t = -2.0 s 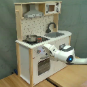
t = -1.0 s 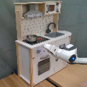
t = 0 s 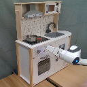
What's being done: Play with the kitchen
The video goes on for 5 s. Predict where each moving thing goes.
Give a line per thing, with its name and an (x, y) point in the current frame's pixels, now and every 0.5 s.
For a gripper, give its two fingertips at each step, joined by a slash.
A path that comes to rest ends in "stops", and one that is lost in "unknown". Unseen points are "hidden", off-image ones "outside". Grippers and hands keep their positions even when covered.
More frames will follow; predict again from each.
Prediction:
gripper: (46, 47)/(51, 49) (46, 49)/(50, 51) (45, 49)/(48, 53) (43, 49)/(46, 53) (40, 48)/(43, 53) (38, 49)/(40, 54) (38, 52)/(38, 52) stops

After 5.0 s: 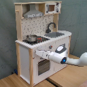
gripper: (38, 51)/(38, 51) (38, 51)/(38, 51) (38, 51)/(38, 51) (38, 51)/(38, 51) (36, 53)/(41, 50) (38, 54)/(43, 51) (41, 55)/(46, 53) (43, 55)/(48, 54) (45, 55)/(50, 55) (46, 54)/(51, 55) (47, 54)/(51, 56)

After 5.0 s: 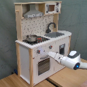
gripper: (47, 54)/(51, 56) (48, 54)/(51, 58) (49, 54)/(51, 59) (49, 54)/(51, 60) (50, 53)/(51, 60) (50, 53)/(51, 60) (50, 53)/(50, 60) (47, 52)/(47, 59) (47, 52)/(48, 59) (48, 56)/(48, 56) (49, 57)/(49, 57)

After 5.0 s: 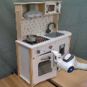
white oven door with window: (45, 68) (46, 69) (48, 69) (48, 70) (48, 70) (48, 70) stops
gripper: (49, 57)/(49, 57) (50, 58)/(50, 58) (51, 60)/(51, 60) (51, 60)/(51, 60) (51, 57)/(51, 64) (50, 54)/(50, 61) (50, 51)/(51, 58) (51, 49)/(52, 56) (51, 47)/(53, 53) (52, 45)/(54, 51) (53, 42)/(56, 48)

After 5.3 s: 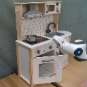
gripper: (53, 40)/(57, 46) (55, 38)/(59, 44) (56, 38)/(61, 43) (57, 38)/(63, 43) (58, 39)/(65, 44) (59, 38)/(66, 42) (60, 36)/(67, 40) (59, 39)/(66, 42) (57, 43)/(65, 45) (56, 44)/(63, 46) (54, 44)/(61, 46)

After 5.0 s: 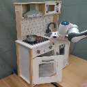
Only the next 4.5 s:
gripper: (54, 44)/(61, 46) (53, 47)/(60, 48) (54, 51)/(61, 51) (55, 55)/(62, 53) (54, 56)/(61, 54) (52, 56)/(59, 55) (55, 56)/(55, 56) (54, 58)/(54, 58) (54, 59)/(54, 59) (55, 61)/(55, 61)

